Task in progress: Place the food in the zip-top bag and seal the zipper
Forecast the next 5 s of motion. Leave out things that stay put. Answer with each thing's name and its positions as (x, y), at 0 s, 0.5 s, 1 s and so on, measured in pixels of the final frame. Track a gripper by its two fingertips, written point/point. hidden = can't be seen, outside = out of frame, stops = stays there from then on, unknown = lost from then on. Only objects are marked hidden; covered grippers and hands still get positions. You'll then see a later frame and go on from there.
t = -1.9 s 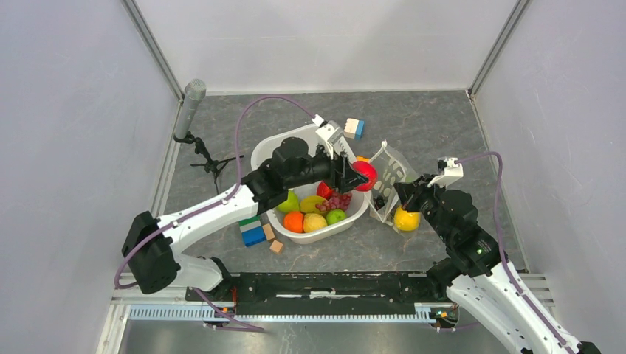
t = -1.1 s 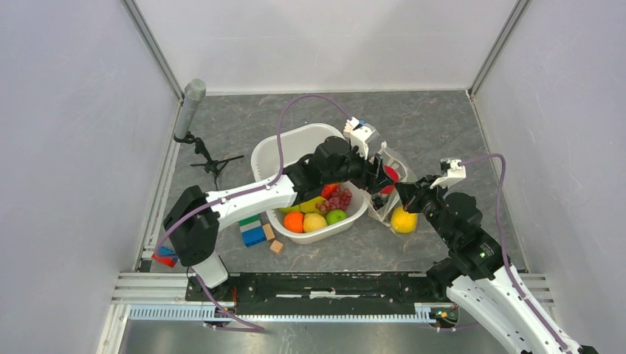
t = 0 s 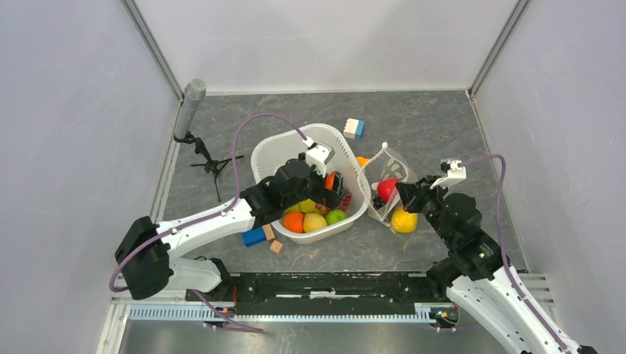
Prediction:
red-orange mango: (331, 184) (328, 184) (326, 184) (324, 183) (321, 182) stops
robot's left gripper: (324, 176)/(347, 190) (293, 186)/(319, 195) (280, 194)/(308, 196) (302, 194)/(326, 197) (286, 181)/(313, 182) (278, 192)/(305, 195) (304, 191)/(329, 196) (284, 177)/(310, 187) (274, 185)/(297, 199) (270, 197)/(291, 211) (275, 191)/(289, 199)

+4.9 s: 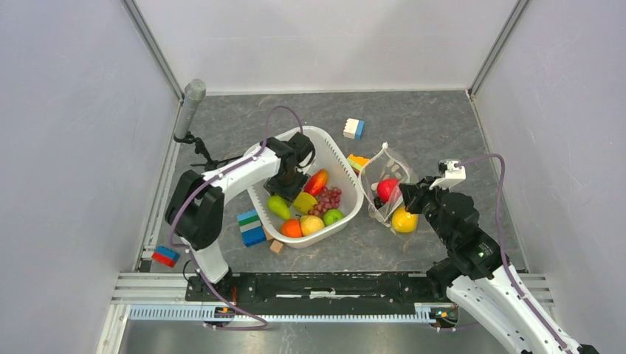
green pear: (279, 206) (296, 192) (330, 170) (362, 178) (379, 183) (388, 193) (388, 193) (393, 195) (382, 195) stops
robot's left gripper: (275, 196)/(288, 204) (286, 177)/(301, 184) (318, 160)/(330, 168) (362, 166)/(373, 178) (372, 166)/(383, 180) (382, 170)/(395, 189) (382, 170)/(397, 197) (325, 157)/(350, 175) (277, 170)/(303, 172) (266, 179)/(289, 179) (281, 181)/(290, 181)
robot's right gripper: (402, 183)/(402, 183) (402, 183)/(402, 183) (398, 184)/(398, 184) (398, 184)/(398, 184) (395, 185)/(395, 185) (398, 183)/(398, 183) (412, 183)/(412, 183) (419, 185)/(419, 185) (409, 185)/(409, 185) stops

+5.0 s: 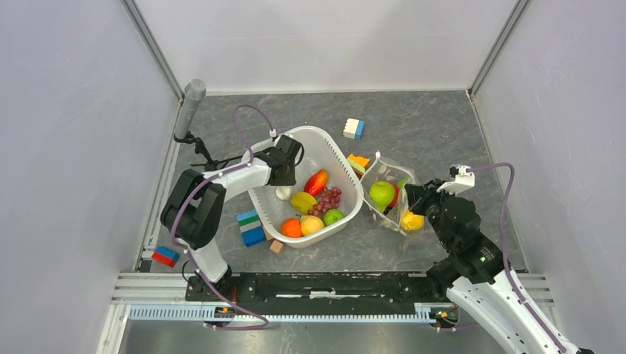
white garlic bulb: (284, 190) (292, 183) (335, 182) (371, 183) (384, 188) (388, 198) (395, 208) (397, 206) (398, 211) stops
round bright yellow fruit: (412, 219) (412, 219) (412, 219) (411, 220) (405, 226) (401, 230) (408, 231) (414, 227) (420, 221) stops
robot's left gripper: (281, 181)/(290, 181) (293, 172)/(299, 172) (338, 171)/(343, 172) (377, 177)/(381, 179) (391, 177)/(396, 179) (397, 185)/(406, 189) (390, 189)/(404, 197) (346, 165)/(370, 180) (297, 171)/(322, 177) (306, 180)/(325, 186) (304, 178)/(318, 182)
robot's right gripper: (408, 184)/(408, 184) (408, 184)/(408, 184) (405, 183)/(406, 183) (400, 183)/(400, 184) (394, 183)/(395, 183) (395, 182)/(395, 182) (410, 182)/(410, 182) (414, 176)/(414, 176) (403, 185)/(403, 185) stops

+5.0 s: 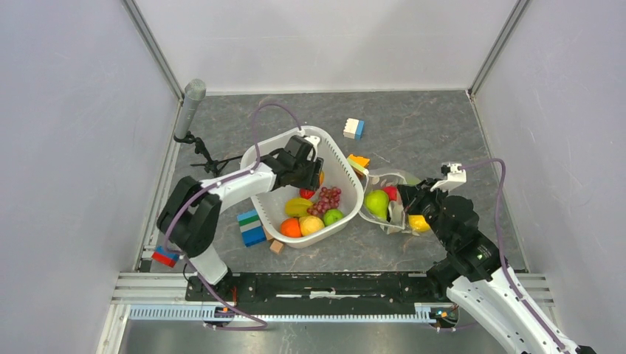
red-orange mango: (312, 185) (335, 191) (358, 197) (377, 199) (387, 193) (396, 197) stops
robot's left gripper: (304, 181)/(318, 186) (312, 169)/(325, 174) (346, 195)/(355, 204) (368, 196)/(379, 203) (383, 184)/(396, 189) (380, 183)/(400, 191) (344, 172)/(368, 188) (291, 203)/(314, 216) (307, 214)/(327, 225) (312, 215)/(322, 220) (310, 204)/(315, 207)

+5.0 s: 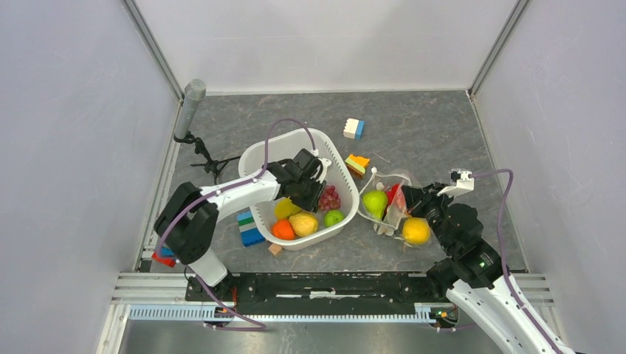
bunch of red grapes: (326, 198) (320, 192) (314, 193) (312, 194) (317, 191) (325, 187) (333, 183) (353, 186) (376, 189) (388, 194) (394, 198)
robot's left gripper: (310, 207)/(316, 210) (303, 186)/(307, 187) (293, 181)/(310, 185) (298, 185)/(322, 191) (299, 193)/(311, 198) (300, 178)/(305, 180) (314, 174)/(316, 175) (349, 181)/(351, 182) (377, 181)/(379, 182) (401, 191)/(402, 191) (388, 200)/(404, 207)

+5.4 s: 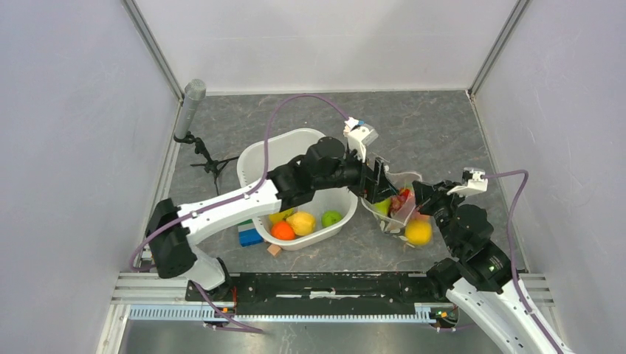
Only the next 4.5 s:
clear zip-top bag: (400, 207) (401, 207) (403, 207) (404, 200) (389, 191) (384, 188) (386, 189) (386, 192) stops
red apple: hidden hidden hidden hidden (381, 168) (381, 168) (383, 170) (386, 172) (390, 175) (390, 177)
green pear: (381, 203) (384, 203) (385, 202) (393, 195) (385, 196) (381, 197) (382, 199) (382, 202) (381, 208) (381, 207)
red-orange mango: (406, 199) (407, 199) (409, 199) (409, 206) (400, 192) (397, 187) (399, 188) (401, 191) (403, 196) (401, 197)
round bright yellow fruit: (419, 232) (420, 232) (421, 232) (409, 229) (378, 210) (369, 204) stops
robot's left gripper: (380, 178)/(399, 192) (365, 186)/(386, 198) (375, 193)/(378, 195) (388, 176)/(388, 176) (383, 164)/(383, 164) (382, 165)/(382, 165) (381, 167)/(381, 167) (388, 170)/(388, 170) (391, 172)/(391, 172) (393, 173)/(393, 173)
robot's right gripper: (416, 180)/(416, 180) (422, 181)/(422, 182) (422, 182)/(423, 182) (398, 180)/(403, 178) (425, 146)/(437, 144) (444, 143)/(456, 142) (407, 165)/(426, 148) (401, 172)/(408, 147) (401, 180)/(405, 160) (401, 173)/(402, 169)

